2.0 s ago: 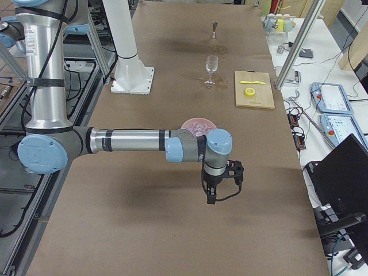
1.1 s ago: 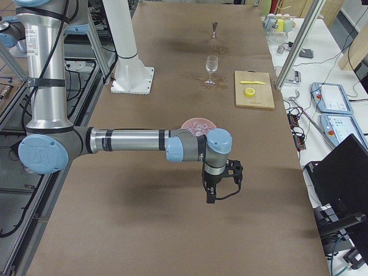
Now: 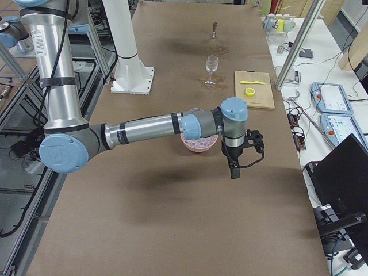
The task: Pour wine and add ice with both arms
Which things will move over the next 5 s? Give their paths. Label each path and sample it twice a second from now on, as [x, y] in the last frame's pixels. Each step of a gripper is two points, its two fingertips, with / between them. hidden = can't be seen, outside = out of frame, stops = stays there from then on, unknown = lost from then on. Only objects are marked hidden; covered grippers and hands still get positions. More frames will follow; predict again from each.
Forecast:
robot's left gripper: outside outside outside outside outside outside outside/[217, 5] [215, 3]/[219, 8] [214, 8]/[219, 12] [215, 16]/[220, 21] [215, 20]/[220, 25]
robot's right gripper: [230, 160]/[235, 178] [241, 152]/[246, 169] [238, 154]/[247, 170] [237, 154]/[246, 170] [235, 156]/[244, 172] [232, 158]/[241, 174] [231, 159]/[239, 175] stops

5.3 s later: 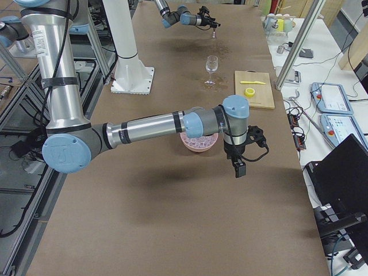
robot's left gripper: [215, 21]/[219, 26] [214, 23]/[219, 28] [215, 25]/[219, 31] [215, 27]/[219, 33] [215, 28]/[219, 33] [217, 29]/[219, 32] [217, 30]/[219, 32] [217, 30]/[218, 32] [218, 30]/[219, 32] [221, 30]/[221, 31] [224, 29]/[225, 30]

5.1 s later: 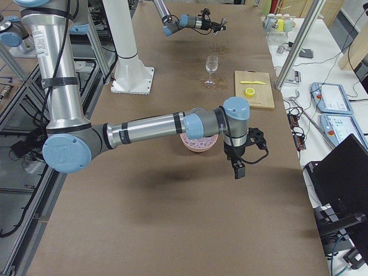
steel jigger: [220, 26] [216, 32] [212, 38] [208, 42] [206, 46] [203, 49] [204, 50] [209, 49] [208, 49] stops
robot's left gripper: [225, 29]/[225, 30] [224, 32]/[224, 34] [217, 41]/[217, 42] [210, 47]/[209, 48] [204, 51]/[202, 52] [204, 56]/[201, 57] [208, 58]/[206, 58] [211, 57]/[209, 58] [209, 55]/[207, 56] [209, 57]/[207, 58] [209, 58]/[207, 59]
robot's right gripper: [230, 161]/[238, 178] [229, 159]/[237, 177] [229, 159]/[235, 176] [229, 159]/[235, 177] [228, 160]/[234, 178] [227, 161]/[232, 179] [225, 163]/[230, 181] stops

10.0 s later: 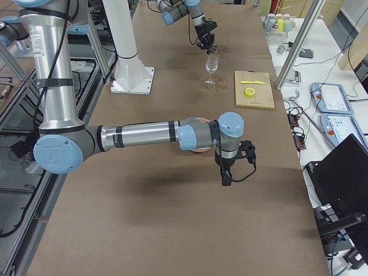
steel jigger: [212, 48] [217, 38] [223, 28] [227, 18] [227, 9] [226, 2] [225, 4] [225, 8] [224, 13] [224, 16] [223, 20]
robot's left gripper: [211, 53]/[209, 55] [222, 42]/[220, 43] [228, 33]/[226, 35] [230, 24]/[229, 25] [233, 12]/[232, 13] [231, 5]/[232, 6] [228, 8]/[230, 8] [226, 14]/[227, 15] [225, 15]/[226, 16] [224, 17]/[226, 18] [223, 18]/[225, 20]

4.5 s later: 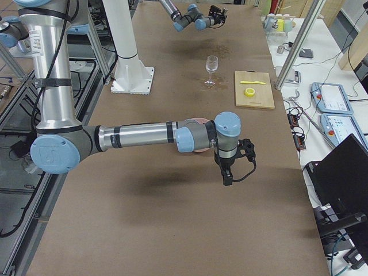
steel jigger: [224, 16] [223, 20] [222, 25] stops
robot's left gripper: [224, 17]/[226, 18] [223, 18]/[225, 20] [222, 21]/[226, 23] [222, 21]/[226, 23] [221, 21]/[228, 26] [222, 18]/[227, 24] [222, 12]/[226, 18] [223, 8]/[225, 15] [214, 6]/[213, 14] outside/[203, 6] outside

